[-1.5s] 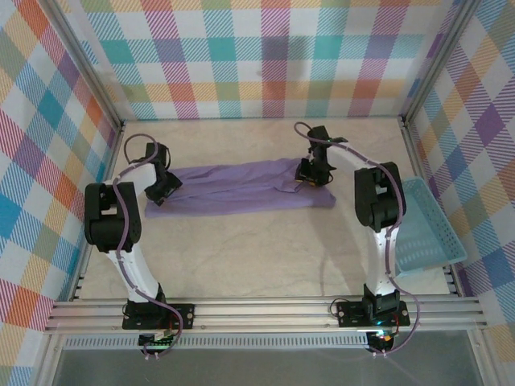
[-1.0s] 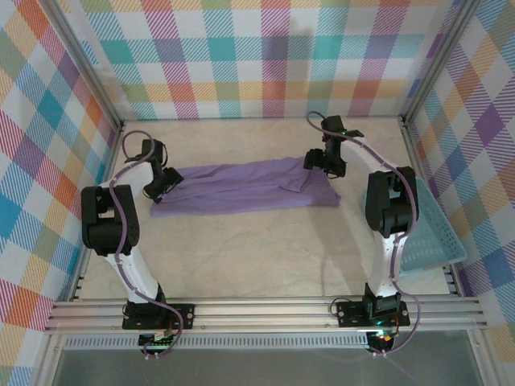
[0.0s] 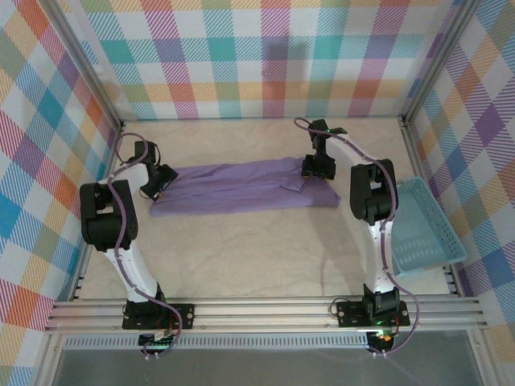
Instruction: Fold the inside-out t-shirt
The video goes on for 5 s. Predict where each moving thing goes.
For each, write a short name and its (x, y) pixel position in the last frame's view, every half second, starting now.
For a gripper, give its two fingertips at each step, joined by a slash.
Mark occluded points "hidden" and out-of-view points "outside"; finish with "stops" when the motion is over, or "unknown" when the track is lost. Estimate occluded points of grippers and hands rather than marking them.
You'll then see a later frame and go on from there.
purple t-shirt: (245, 187) (255, 190) (264, 194) (263, 197) (249, 201) (242, 204) (242, 209) (240, 212) (238, 215) (238, 217) (240, 219)
robot's left gripper: (161, 194)/(173, 180) (162, 202)/(174, 187) (167, 217)/(182, 202) (175, 220)/(188, 210) (178, 221)/(186, 215) (188, 222)/(194, 218) (202, 235)/(208, 231) (192, 243)/(197, 238) (179, 249)/(185, 242) (181, 230)/(188, 224) (204, 231)/(211, 225)
robot's right gripper: (306, 177)/(322, 179) (312, 180)/(313, 180) (335, 171)/(335, 171) (315, 153)/(316, 153) (263, 172)/(264, 172) (233, 183)/(233, 183) (221, 195)/(222, 195) (226, 199)/(227, 199) (211, 213)/(222, 209) (237, 175)/(249, 172) (249, 194)/(259, 192)

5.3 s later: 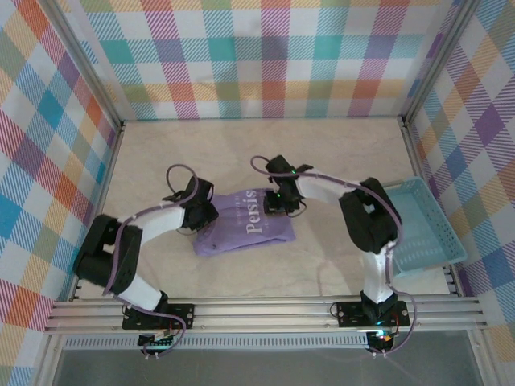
purple t-shirt: (245, 221) (246, 218) (246, 218) (247, 222) (247, 224) (246, 224) (245, 224) (246, 224) (248, 193) (249, 159) (257, 184)
robot's left gripper: (204, 219)/(211, 215) (212, 185)/(228, 178) (203, 230)/(217, 221) (215, 211)/(220, 208) (210, 193)/(222, 187) (219, 195)/(228, 190) (221, 195)/(226, 192) (228, 193)/(229, 193) (223, 170)/(223, 170) (216, 118)/(216, 118) (234, 188)/(234, 187)
robot's right gripper: (269, 211)/(279, 211) (269, 226)/(282, 225) (277, 209)/(288, 210) (273, 246)/(284, 245) (273, 192)/(287, 195) (262, 193)/(275, 196) (264, 195)/(270, 196) (265, 195)/(266, 196) (266, 168)/(267, 168) (269, 111)/(270, 111) (282, 180)/(283, 180)

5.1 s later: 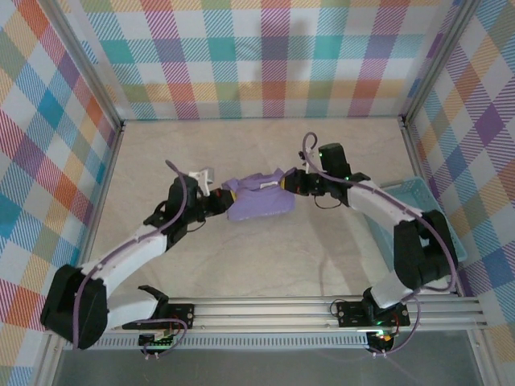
purple t-shirt: (260, 195) (257, 200) (253, 200) (253, 201) (252, 201) (250, 201) (249, 201) (248, 203) (280, 170) (337, 148) (344, 147)
robot's left gripper: (233, 195)/(233, 195) (224, 198)/(224, 198) (220, 197)/(220, 197) (208, 209)/(218, 203) (219, 195)/(236, 188) (229, 197)/(244, 192) (228, 197)/(246, 193) (170, 209)/(191, 195) (160, 216)/(181, 200) (152, 218)/(174, 201) (153, 219)/(176, 202)
robot's right gripper: (283, 184)/(284, 184) (277, 184)/(278, 184) (270, 179)/(271, 179) (272, 181)/(284, 183) (274, 190)/(285, 191) (274, 210)/(281, 211) (283, 203)/(291, 203) (244, 204)/(262, 199) (272, 180)/(291, 179) (330, 153)/(350, 152) (285, 146)/(301, 146)

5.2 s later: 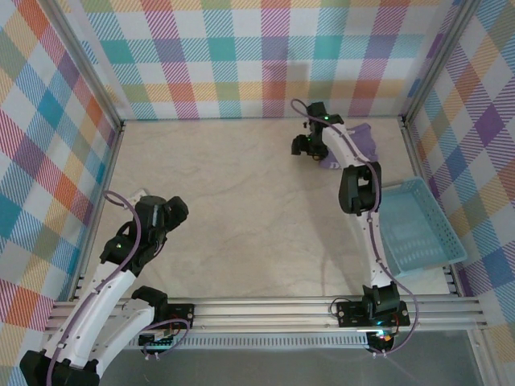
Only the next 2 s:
purple t-shirt: (347, 147) (374, 143) stops
robot's left gripper: (153, 220)/(176, 203) (159, 220)/(185, 206) (155, 205)/(184, 199) (163, 195)/(191, 193) (158, 193)/(186, 189)
robot's right gripper: (298, 153)/(314, 155) (321, 148)/(338, 151) (321, 177)/(347, 177) (338, 191)/(365, 192) (338, 186)/(363, 185)

